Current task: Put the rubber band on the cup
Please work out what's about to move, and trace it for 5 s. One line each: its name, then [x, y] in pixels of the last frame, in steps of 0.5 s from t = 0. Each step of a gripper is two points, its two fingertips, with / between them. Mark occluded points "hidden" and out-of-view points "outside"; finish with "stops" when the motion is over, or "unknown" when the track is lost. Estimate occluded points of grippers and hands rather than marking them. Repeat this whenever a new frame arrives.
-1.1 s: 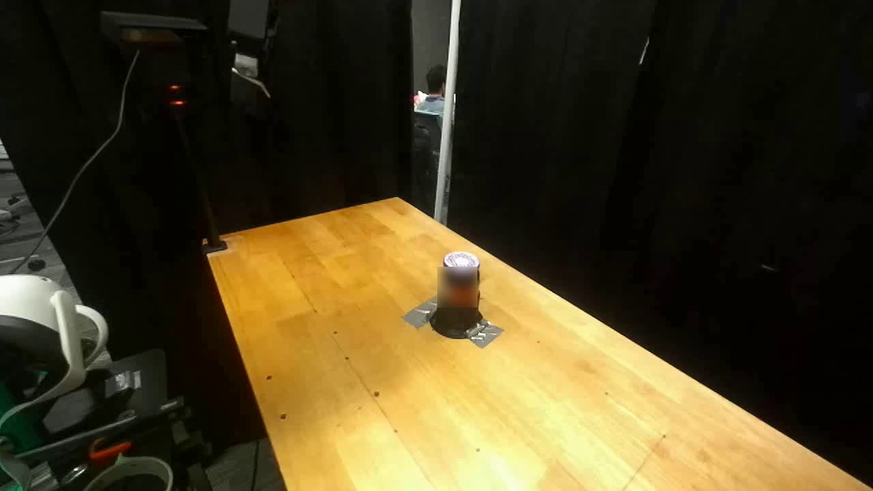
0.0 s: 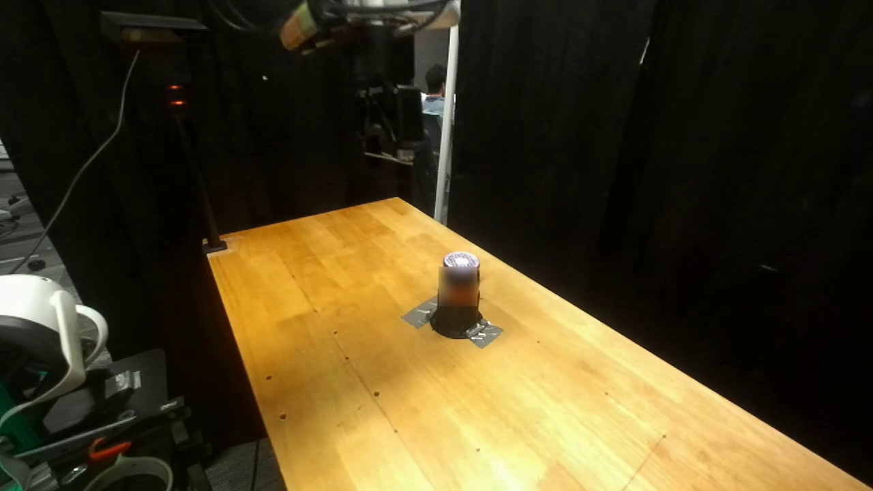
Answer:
thin rubber band: hidden hidden [466, 225] [466, 243] [465, 261] [458, 266] [447, 270] [444, 277] [447, 284] [450, 288] [455, 288]
gripper: [405, 180]/[378, 171] [480, 231]/[443, 213] [488, 246]/[451, 227] [484, 266]/[448, 245] [482, 279]/[447, 258] [475, 287]/[439, 265] [460, 295]/[425, 272] [447, 302]/[414, 280] [435, 308]/[415, 293] [419, 311]/[412, 306] [427, 308]/[420, 302]

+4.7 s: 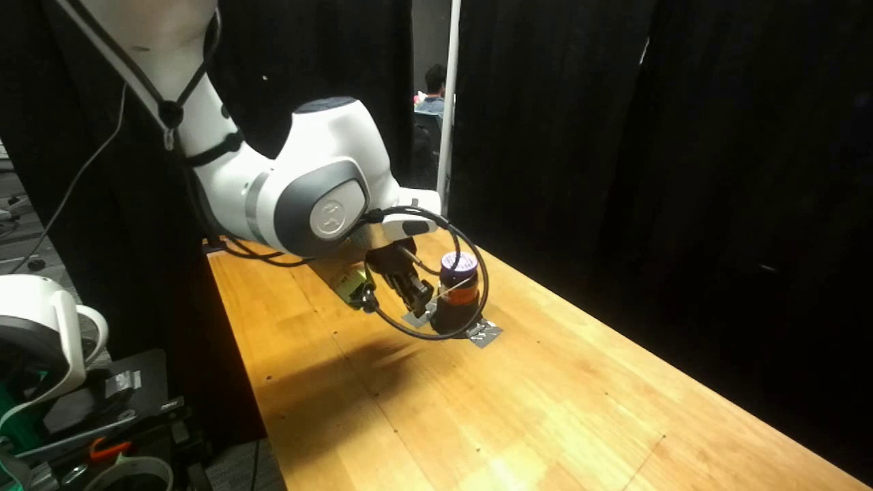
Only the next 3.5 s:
gripper: [418, 312]/[411, 306] [427, 301]/[420, 295] [401, 290]/[394, 285] [415, 277]/[408, 273] [430, 278]/[424, 274] [422, 319]/[416, 315] [398, 409]/[390, 402] [397, 396]/[390, 391]

